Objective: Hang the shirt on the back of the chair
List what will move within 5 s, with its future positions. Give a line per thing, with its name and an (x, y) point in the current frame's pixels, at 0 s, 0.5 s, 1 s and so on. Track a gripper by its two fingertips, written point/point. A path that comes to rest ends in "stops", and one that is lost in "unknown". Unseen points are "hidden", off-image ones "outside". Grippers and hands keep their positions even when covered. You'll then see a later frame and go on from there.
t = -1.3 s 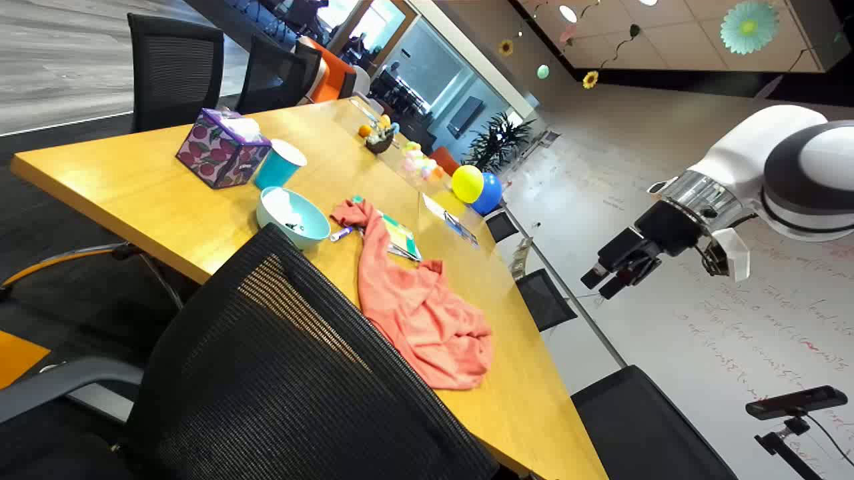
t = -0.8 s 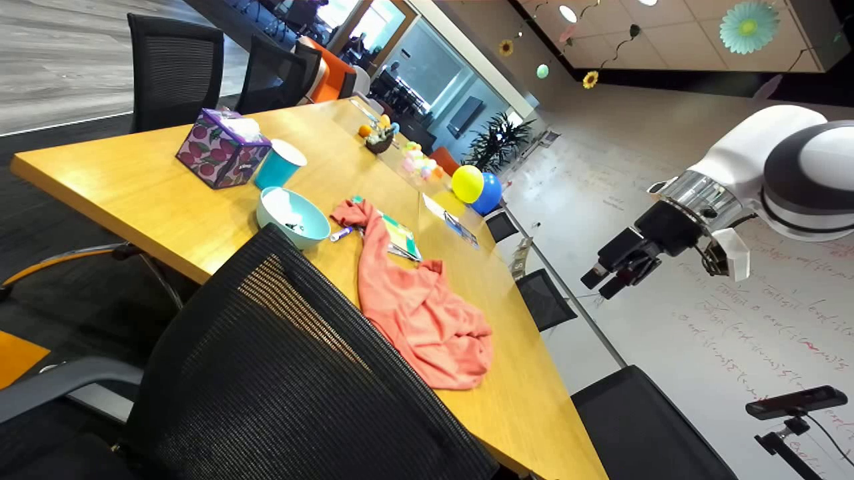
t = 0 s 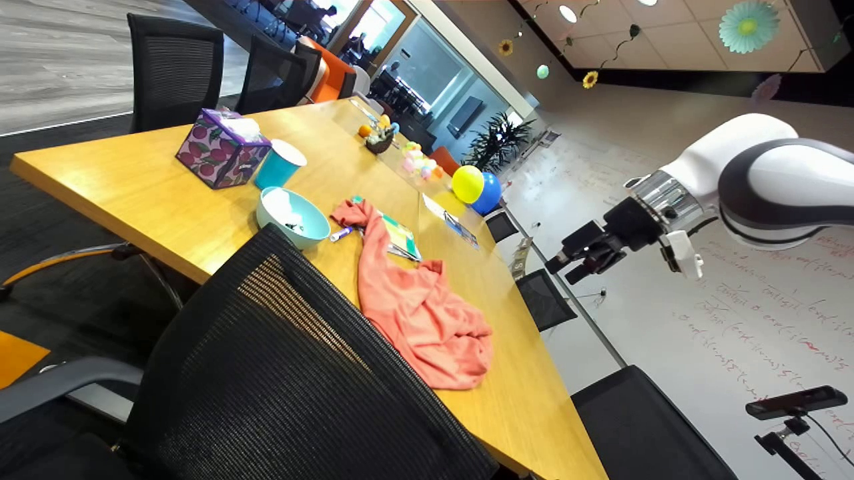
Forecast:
gripper: (567, 279)/(550, 270) (490, 303)/(469, 303) (464, 314)/(441, 316) (453, 315)/(428, 317) (426, 317)/(398, 319) (409, 325)/(379, 327) (401, 335)/(371, 339) (385, 338)/(373, 340) (387, 329)/(382, 330) (423, 306)/(419, 306) (463, 267)/(459, 268)

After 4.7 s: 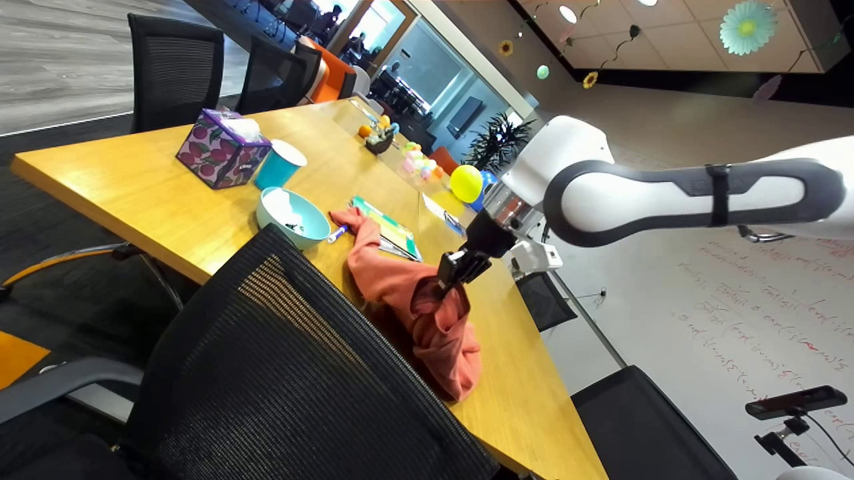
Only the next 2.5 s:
coral red shirt: (418, 308) (423, 295) (416, 264) (425, 278) (424, 289) (323, 352)
gripper: (439, 296)/(435, 297) (469, 250)/(465, 251) (471, 197)/(467, 198) (482, 239)/(481, 245) (470, 262)/(471, 271) (457, 263)/(466, 303)

